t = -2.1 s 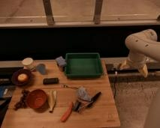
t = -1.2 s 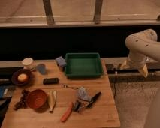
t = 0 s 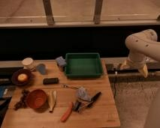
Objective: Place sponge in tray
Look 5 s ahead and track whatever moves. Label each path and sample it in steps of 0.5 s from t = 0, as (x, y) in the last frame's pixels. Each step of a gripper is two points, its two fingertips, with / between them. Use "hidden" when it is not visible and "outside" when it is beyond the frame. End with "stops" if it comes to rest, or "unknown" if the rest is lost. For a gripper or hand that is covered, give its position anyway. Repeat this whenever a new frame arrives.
robot's right gripper: (122, 70)/(143, 75) (116, 67)/(137, 72) (98, 63)/(117, 65) (89, 62)/(108, 63) (88, 62)/(106, 63) (72, 62)/(89, 59) (62, 62)/(79, 58) (63, 62)/(79, 58) (59, 62)/(73, 57) (58, 61)/(72, 56) (58, 63)/(71, 59)

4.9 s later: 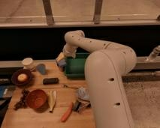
blue-grey sponge: (61, 62) (61, 62) (61, 62) (60, 62) (59, 62) (58, 58) (62, 55) (74, 58) (78, 61) (72, 61) (73, 63)
green plastic tray: (84, 65) (84, 65) (83, 65) (81, 65) (79, 65) stops
small metal cup: (62, 66) (62, 66) (61, 67) (59, 67) (57, 67) stops
robot's right gripper: (59, 62)/(72, 58) (56, 64)/(69, 60) (53, 66)/(65, 61) (53, 66)/(63, 62) (57, 66)/(60, 64) (59, 61)/(60, 61) (63, 57)/(63, 57) (75, 60)/(77, 59) (74, 63)/(84, 61) (66, 64)/(76, 63) (68, 63)/(78, 62)

